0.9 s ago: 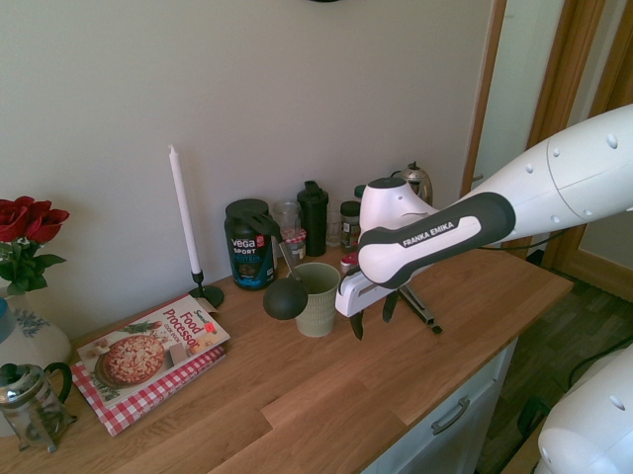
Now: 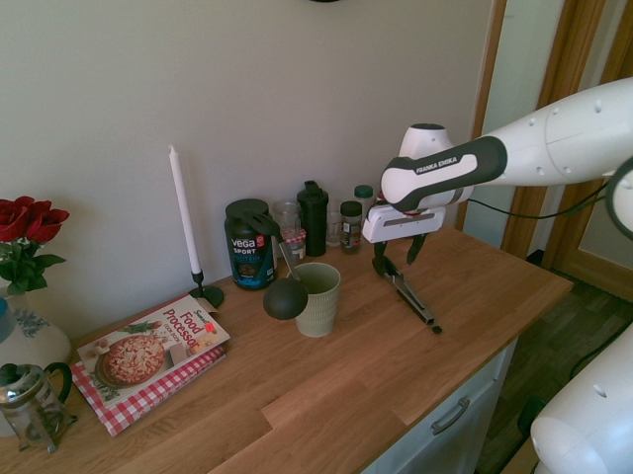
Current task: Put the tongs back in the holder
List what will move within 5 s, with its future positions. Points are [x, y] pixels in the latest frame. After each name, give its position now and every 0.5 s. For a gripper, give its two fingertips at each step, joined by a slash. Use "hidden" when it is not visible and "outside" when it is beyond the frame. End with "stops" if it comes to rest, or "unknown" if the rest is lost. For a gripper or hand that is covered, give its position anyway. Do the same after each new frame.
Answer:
metal tongs with black tips: [405, 292] [405, 292] [405, 292] [405, 292] [405, 292] [404, 293] [384, 237] [362, 220] [338, 232] [314, 244] [311, 259]
robot gripper: [381, 276]/[409, 264] [374, 284]/[402, 275] [373, 289]/[400, 281] [376, 291]/[399, 283] [382, 290]/[394, 285] [387, 288]/[393, 286] [367, 225]/[373, 224] [346, 204]/[351, 201] [325, 212]/[331, 209] [304, 221]/[310, 218] [302, 237]/[309, 234]

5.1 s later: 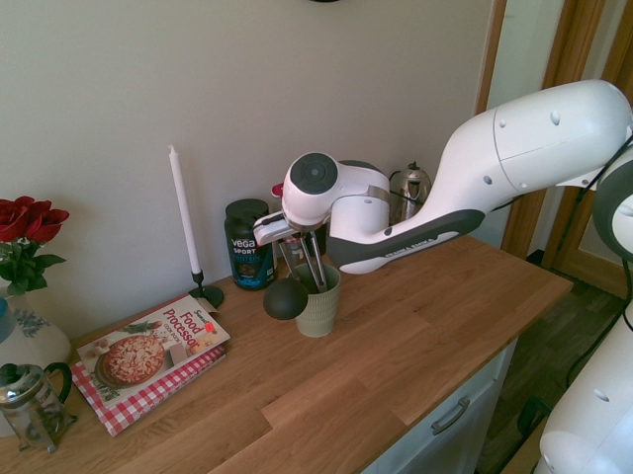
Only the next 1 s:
robot gripper: [303, 239]/[310, 236] [301, 252]/[324, 242] [314, 242]/[344, 232]

